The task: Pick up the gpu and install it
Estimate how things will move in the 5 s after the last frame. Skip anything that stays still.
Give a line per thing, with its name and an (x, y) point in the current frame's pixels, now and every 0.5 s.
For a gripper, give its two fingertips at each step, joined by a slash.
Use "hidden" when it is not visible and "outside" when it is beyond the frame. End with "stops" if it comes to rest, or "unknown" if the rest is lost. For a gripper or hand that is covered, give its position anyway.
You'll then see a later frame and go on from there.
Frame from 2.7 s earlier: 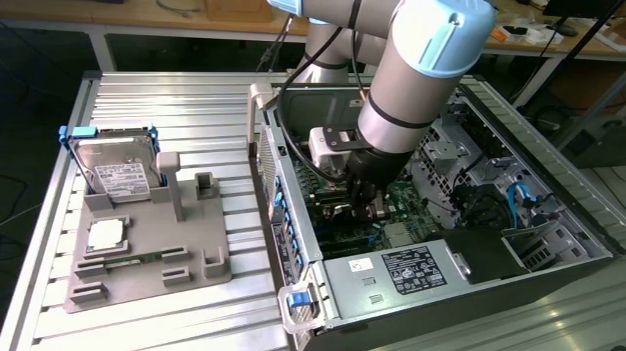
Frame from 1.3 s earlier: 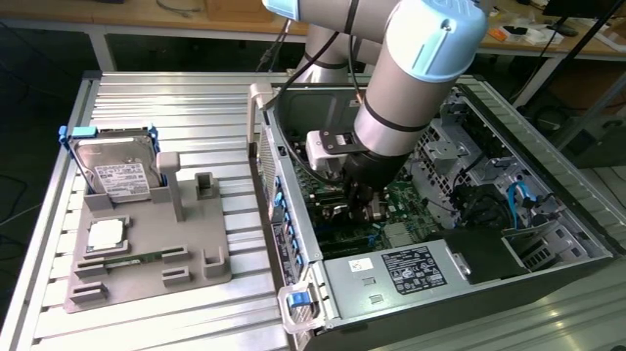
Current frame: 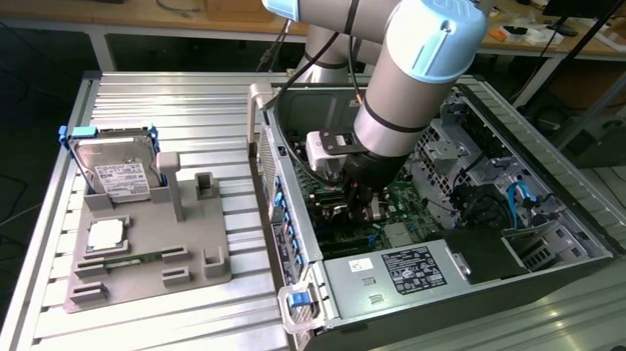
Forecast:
gripper: (345, 208)/(348, 217) (345, 206)/(348, 215) (346, 204)/(349, 214) (346, 204)/(349, 213) (347, 204)/(349, 213) (352, 203)/(355, 212) (354, 202)/(357, 211) stops

